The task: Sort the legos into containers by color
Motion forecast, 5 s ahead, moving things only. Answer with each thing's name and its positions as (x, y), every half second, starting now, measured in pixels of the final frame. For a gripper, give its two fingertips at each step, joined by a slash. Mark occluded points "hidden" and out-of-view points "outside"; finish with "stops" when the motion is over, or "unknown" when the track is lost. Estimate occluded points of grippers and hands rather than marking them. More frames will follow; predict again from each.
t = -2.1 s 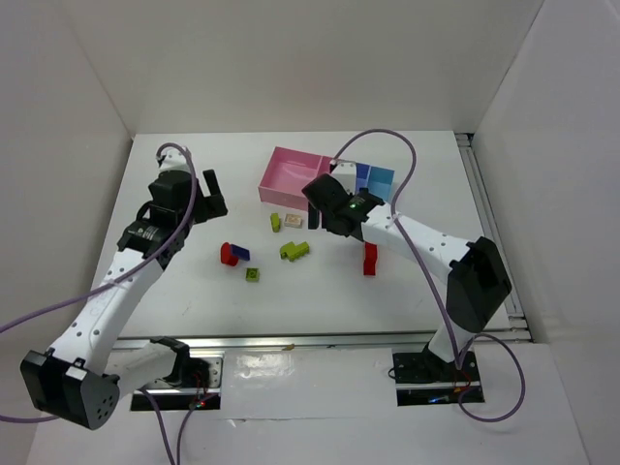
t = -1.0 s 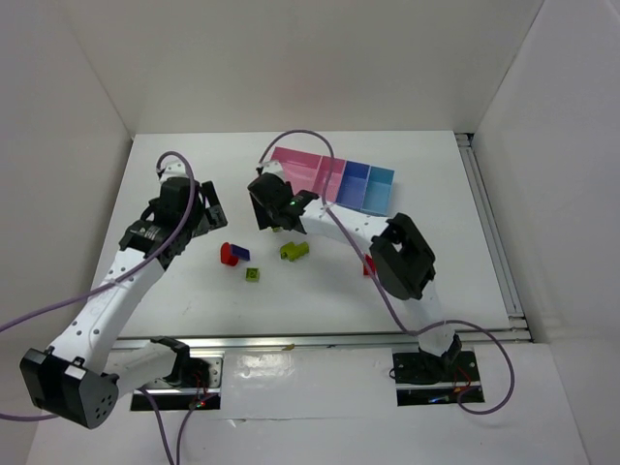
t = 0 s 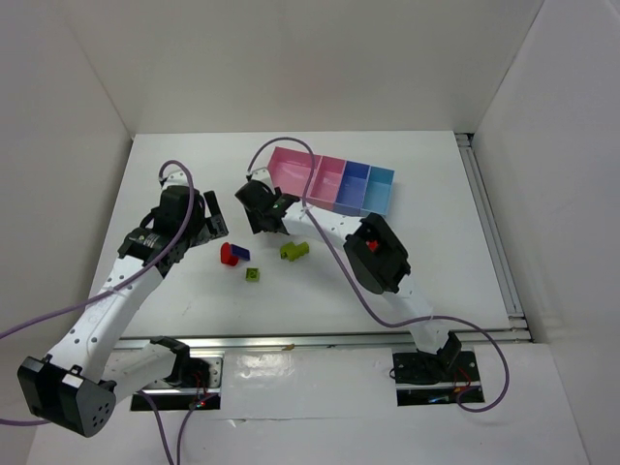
robot's left gripper: (188, 232)/(221, 223) (188, 232)/(221, 223) (199, 233)/(223, 226) (216, 258)/(238, 252) (239, 280)/(267, 276) (241, 282)/(265, 279) (252, 270)/(261, 269) (271, 202)/(282, 200) (275, 176)/(297, 172) (264, 187)/(286, 185) (269, 244)/(297, 243)
robot's right gripper: (261, 225)/(278, 219) (266, 228)/(274, 225) (268, 199)/(276, 197) (291, 159)/(301, 159) (290, 170)/(314, 169) (313, 155)/(342, 157) (327, 185)/(356, 185) (362, 178)/(392, 182) (368, 192)/(399, 198) (336, 227)/(365, 227) (327, 231)/(355, 231)

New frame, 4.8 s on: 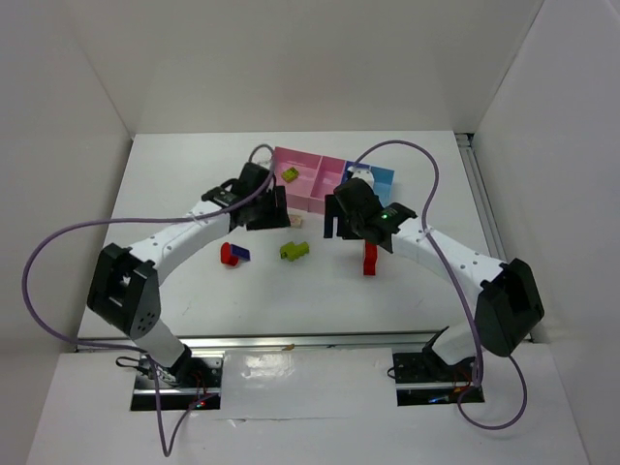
beige brick: (294, 221) hidden hidden hidden hidden (347, 201) hidden hidden (347, 201) stops
robot's left gripper: (267, 224)/(288, 222) (278, 232)/(303, 231) (282, 222)/(298, 223) (294, 205)/(310, 206) (323, 177)/(346, 179) (305, 187)/(331, 189) (284, 202)/(310, 204) (241, 225)/(267, 221) (238, 227)/(264, 222) stops
robot's right gripper: (328, 229)/(357, 229) (331, 227)/(360, 228) (349, 218)/(378, 221) (370, 206)/(400, 211) (391, 198)/(422, 207) (392, 204)/(422, 213) (369, 215)/(398, 219) (307, 249)/(333, 245) (297, 239)/(318, 247) (300, 241)/(315, 249) (296, 245)/(306, 250)

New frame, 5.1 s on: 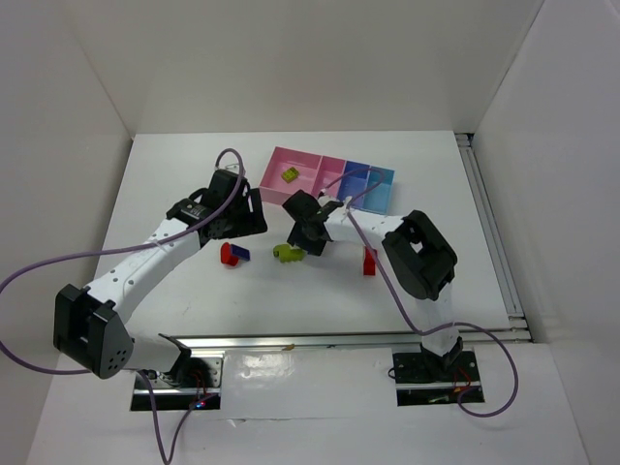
small rounded lime brick: (281, 251) (281, 251) (281, 251) (281, 251) hidden (285, 249) (292, 229) (296, 230) stops
long lime brick: (292, 255) (291, 256) (291, 256) (291, 256) (291, 256) hidden (297, 235) (301, 237) stops
robot's left gripper: (239, 230)/(265, 226) (240, 232)/(266, 227) (242, 233)/(268, 230) (223, 228)/(248, 219) (225, 229)/(249, 220) (226, 230)/(251, 221) (264, 229)/(284, 221) (283, 229)/(292, 219) (301, 236)/(308, 227) (309, 234)/(313, 230) (310, 231)/(314, 226)
robot's right gripper: (296, 244)/(310, 251) (298, 248)/(314, 256) (292, 243)/(316, 250) (285, 254)/(311, 241) (278, 266)/(295, 251) (290, 262)/(294, 260) (297, 247)/(303, 242) (304, 248)/(310, 242) stops

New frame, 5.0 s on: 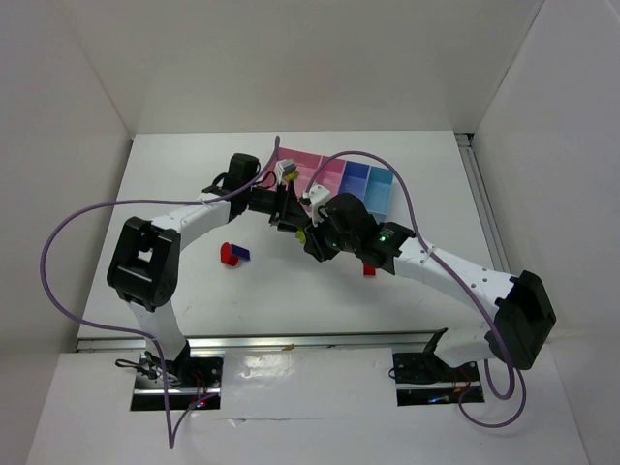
small rounded lime brick: (298, 232) (298, 230) hidden (289, 179) (295, 182) (299, 184) stops
long lime brick: (305, 238) (304, 236) (290, 255) hidden (310, 168) hidden (287, 183) (281, 185) stops
long red brick: hidden hidden (370, 245) (370, 245) (370, 245) (370, 245) (370, 245) (370, 245) (370, 245) (357, 236) (341, 226)
curved red brick: (369, 265) (369, 265) hidden (369, 265) (369, 265) (369, 265) (369, 265) (369, 265) (369, 265) (357, 258) (342, 250)
robot's left gripper: (310, 231)/(314, 226) (311, 228)/(314, 224) (311, 215)/(316, 211) (287, 185)/(294, 180) (285, 168)/(300, 160) (253, 184)/(275, 173) (216, 218)/(242, 208) (212, 232)/(236, 222) (225, 223)/(249, 214) (233, 217)/(256, 210) (257, 209)/(277, 205)
robot's right gripper: (306, 248)/(312, 243) (306, 247)/(312, 242) (294, 266)/(300, 259) (331, 223)/(338, 221) (311, 182)/(318, 180) (300, 178)/(308, 177) (284, 166)/(305, 163) (316, 174)/(342, 173) (359, 232)/(389, 237) (366, 253)/(381, 254) (351, 241)/(361, 242)

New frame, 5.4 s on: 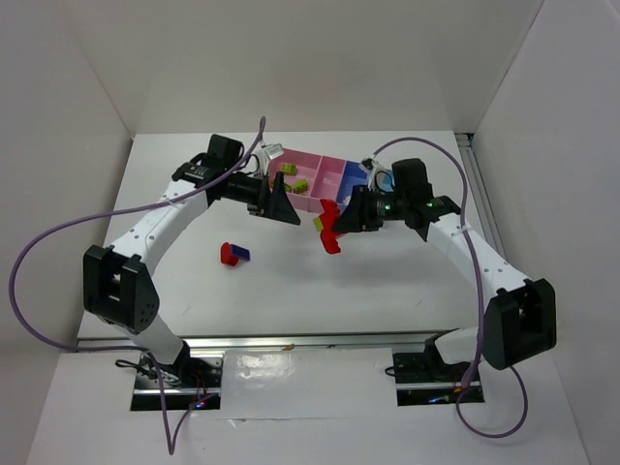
long red brick: (328, 217) (323, 216) (321, 218) (324, 215) (315, 205) (306, 197) (303, 195) (303, 196) (306, 199) (309, 202) (314, 204)
curved red brick: (330, 243) (326, 244) (324, 245) (326, 243) (317, 232) (309, 224) (305, 221) (305, 222) (308, 225) (311, 228) (315, 228)
small red brick: (338, 229) (333, 228) (332, 229) (335, 227) (357, 215) (379, 194) (383, 191) (372, 199) stops
flat lime brick: (318, 224) (313, 223) (311, 224) (314, 222) (305, 213) (297, 206) (294, 203) (294, 204) (297, 207) (301, 209) (303, 210)
robot's left gripper: (287, 219)/(299, 221) (303, 225)/(311, 229) (311, 225)/(314, 227) (313, 222)/(314, 223) (300, 210)/(302, 210) (291, 204)/(294, 203) (290, 204)/(294, 203) (290, 205)/(293, 203) (293, 206)/(296, 205) (298, 211)/(301, 209) (300, 211)/(302, 210)
robot's right gripper: (333, 228)/(339, 227) (328, 225)/(332, 224) (328, 227)/(330, 227) (330, 225)/(333, 225) (357, 213)/(361, 215) (377, 181)/(386, 185) (378, 188)/(388, 191) (371, 184)/(393, 190) (356, 180)/(376, 184) (311, 191)/(320, 189) (303, 202)/(307, 201)

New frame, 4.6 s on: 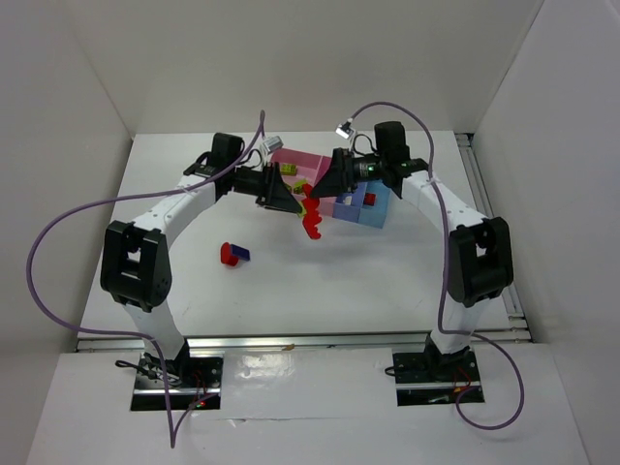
long red brick: (310, 202) (314, 204) (337, 193) (359, 190) (362, 191) (358, 192) (353, 190) (356, 188) (389, 184) (432, 190) (433, 203)
curved red brick: (312, 229) (315, 228) (334, 217) (352, 213) (355, 215) (351, 217) (348, 216) (351, 215) (355, 205) (377, 188) (380, 197)
flat lime brick: (301, 209) (303, 210) (307, 192) (297, 185) (294, 185) hidden hidden hidden hidden hidden hidden
robot's left gripper: (299, 211)/(302, 209) (300, 210)/(302, 209) (300, 203)/(303, 202) (294, 173)/(302, 169) (288, 188)/(305, 180) (329, 214)/(335, 210) (347, 212)/(350, 211) (348, 215)/(349, 213) (352, 204)/(353, 203) (373, 187)/(377, 185) (371, 190)/(380, 184)
robot's right gripper: (309, 195)/(316, 193) (304, 203)/(306, 202) (334, 192)/(339, 193) (350, 183)/(357, 184) (357, 187)/(364, 189) (350, 187)/(355, 188) (345, 186)/(349, 187) (344, 184)/(347, 186) (380, 176)/(386, 180) (438, 179)/(446, 187) (444, 195)/(452, 204)

